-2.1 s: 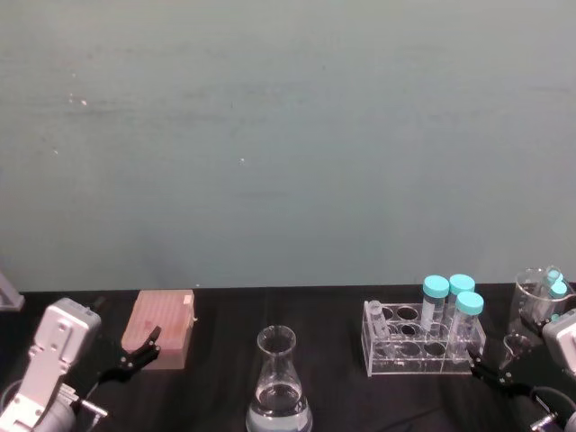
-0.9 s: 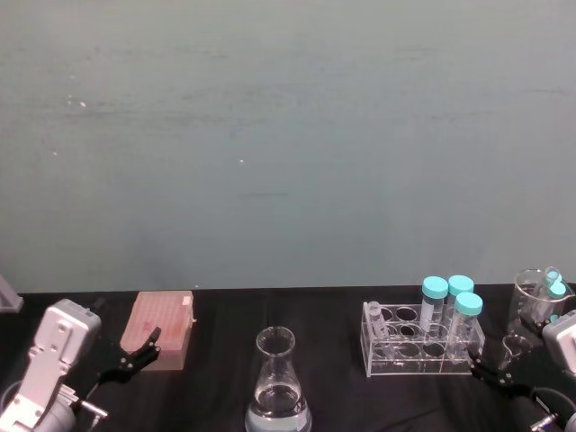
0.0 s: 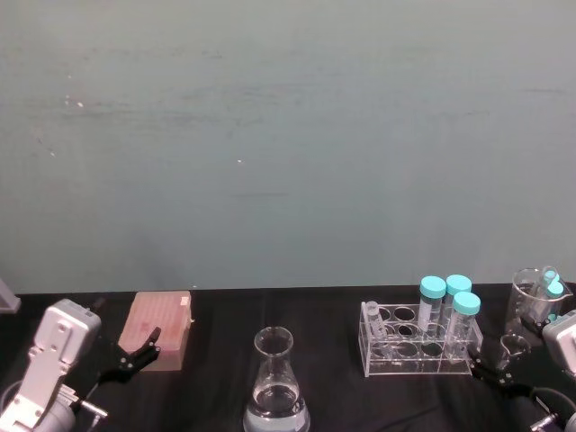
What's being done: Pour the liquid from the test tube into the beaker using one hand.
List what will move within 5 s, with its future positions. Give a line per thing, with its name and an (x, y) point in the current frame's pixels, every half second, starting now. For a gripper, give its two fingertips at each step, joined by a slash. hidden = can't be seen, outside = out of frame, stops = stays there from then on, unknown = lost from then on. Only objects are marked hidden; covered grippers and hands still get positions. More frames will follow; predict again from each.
right gripper: (469, 350)/(521, 317) (469, 350)/(521, 317) (426, 335)/(475, 299) (384, 321)/(429, 281) (363, 320)/(407, 281) (348, 322)/(391, 285) (341, 323)/(380, 290) (346, 319)/(377, 294) (351, 315)/(373, 299) stops

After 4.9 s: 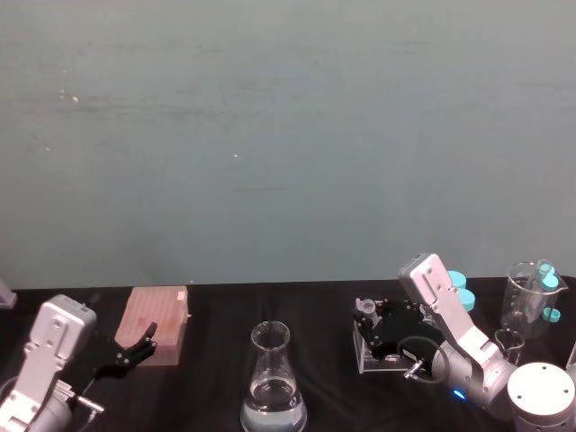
clear uncapped test tube: (375, 328) (375, 329) (378, 327) (381, 324) (382, 317) (381, 301) (368, 281) (344, 288) (329, 291) (328, 289) (323, 287)
right gripper: (354, 312)/(372, 301) (354, 312)/(372, 301) (357, 312)/(374, 299) (360, 309)/(377, 296) (359, 300)/(375, 287) (355, 278)/(369, 267) (336, 259)/(349, 246) (307, 275)/(318, 258) (295, 289)/(296, 273) (296, 294)/(295, 277) (294, 297)/(290, 281)

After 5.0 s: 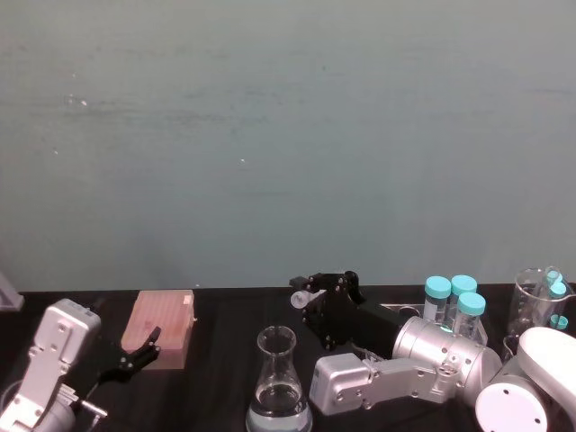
clear uncapped test tube: (322, 287) (316, 285) (309, 284) (303, 286) (301, 287) (299, 283) (298, 278) (296, 278) (296, 278) (297, 278) (330, 257)
right gripper: (294, 297)/(290, 282) (292, 297)/(285, 283) (287, 298)/(278, 285) (284, 300)/(275, 287) (283, 301)/(272, 290) (282, 297)/(271, 286) (281, 294)/(269, 283) (280, 295)/(267, 284) (280, 296)/(267, 285) (281, 294)/(268, 283) (291, 256)/(297, 238)

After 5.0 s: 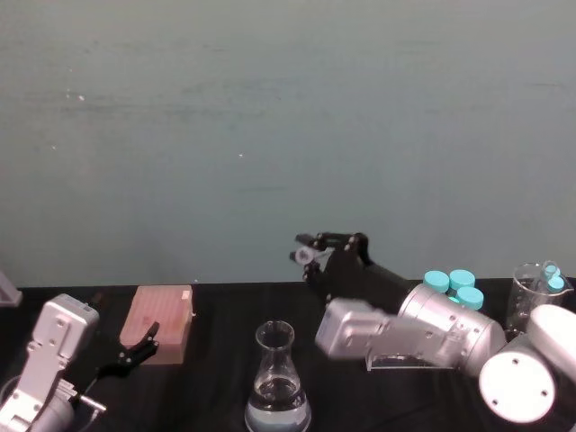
clear uncapped test tube: (330, 257) (379, 246) (392, 271) (399, 287) (397, 294) (393, 301) (389, 307) (384, 323) stops
right gripper: (291, 256)/(297, 238) (347, 224)/(361, 211) (367, 248)/(383, 237) (377, 263)/(393, 253) (377, 270)/(393, 262) (374, 277)/(391, 270) (372, 286)/(390, 278) (366, 287)/(389, 272) (357, 289)/(397, 268) (355, 292)/(400, 267) (355, 295)/(400, 271)

